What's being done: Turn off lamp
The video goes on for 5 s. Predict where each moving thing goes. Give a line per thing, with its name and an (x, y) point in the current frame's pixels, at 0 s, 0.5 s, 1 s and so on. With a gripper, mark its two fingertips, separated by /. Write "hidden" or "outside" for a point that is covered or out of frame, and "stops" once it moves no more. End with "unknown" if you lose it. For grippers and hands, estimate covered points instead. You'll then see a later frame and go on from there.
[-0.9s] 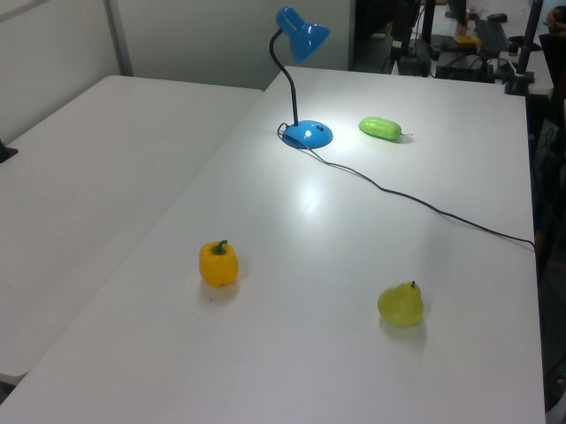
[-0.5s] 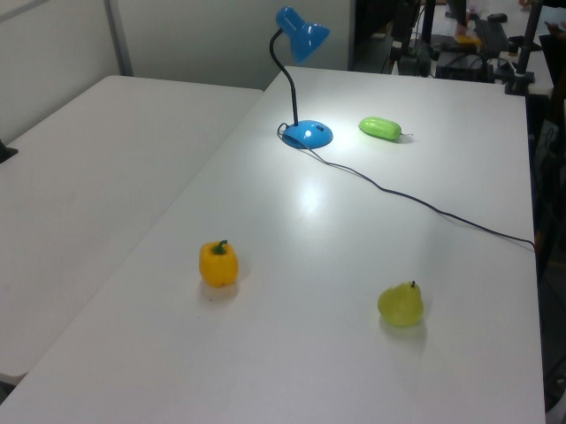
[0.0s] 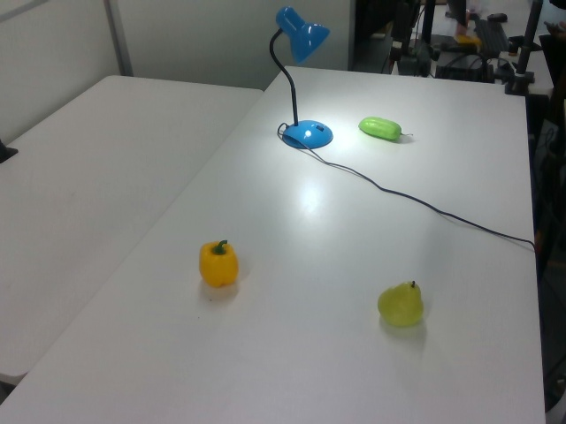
gripper: (402, 47)/(394, 60) (401, 51)/(394, 61) (398, 59)/(395, 62) (396, 60)/(396, 61) (399, 68)/(398, 68) (406, 95)/(406, 95) (392, 99)/(392, 99) (367, 93)/(367, 94) (345, 99)/(345, 99) (333, 111)/(333, 111) (326, 123)/(326, 123)

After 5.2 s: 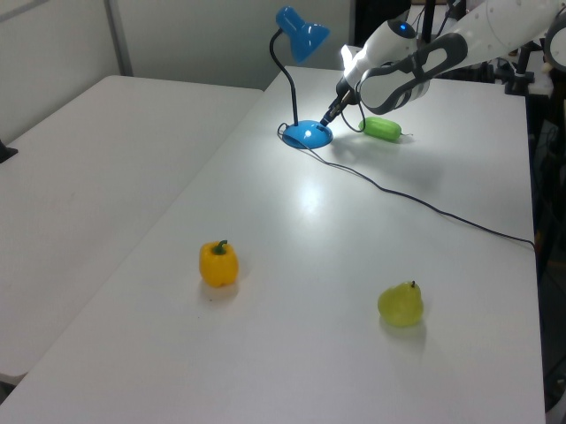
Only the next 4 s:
gripper: (323, 124)/(323, 124) (322, 126)/(322, 126) (323, 126)/(322, 126) (323, 128)/(323, 128) (329, 139)/(329, 139) (352, 142)/(351, 143) (405, 106)/(401, 114) (439, 58)/(427, 65) (431, 49)/(415, 60)

